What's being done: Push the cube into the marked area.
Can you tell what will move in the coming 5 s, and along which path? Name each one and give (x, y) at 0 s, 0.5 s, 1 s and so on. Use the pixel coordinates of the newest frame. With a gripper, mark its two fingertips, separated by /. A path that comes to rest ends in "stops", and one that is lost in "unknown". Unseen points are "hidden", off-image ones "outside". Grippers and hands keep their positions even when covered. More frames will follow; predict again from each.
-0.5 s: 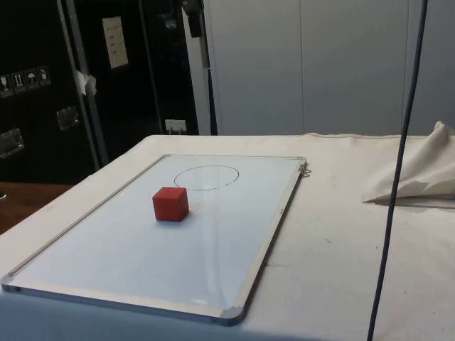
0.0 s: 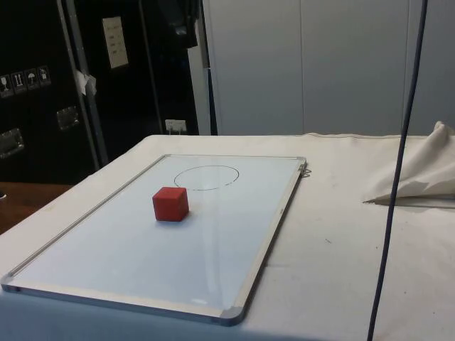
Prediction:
red cube: (171, 204) (171, 204) (171, 204) (171, 204) (171, 204) (171, 204) (171, 204) (171, 204) (171, 204) (176, 198) (178, 196)
black robot gripper: (187, 48)/(190, 46) (175, 68)/(177, 66) (162, 87)/(165, 85) (144, 120)/(147, 118) (134, 158)/(136, 156) (138, 193)/(140, 191) (132, 212)/(135, 210) (143, 231)/(146, 228) (152, 236)/(154, 233) (159, 222)/(161, 220) (171, 214)/(173, 211)

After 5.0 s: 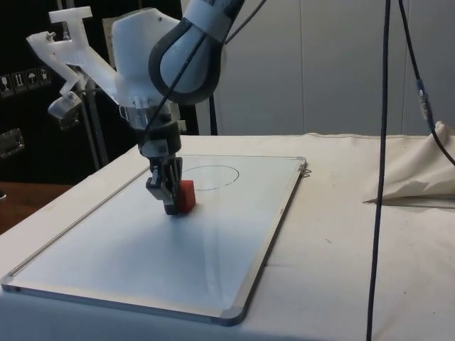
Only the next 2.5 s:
red cube: (178, 196) (183, 187) (187, 179) (190, 174) (193, 170) (193, 170)
black robot gripper: (171, 214)/(173, 211) (175, 204)/(177, 202) (179, 195)/(182, 193) (180, 188)/(182, 186) (179, 184)/(181, 181) (167, 184)/(169, 182)

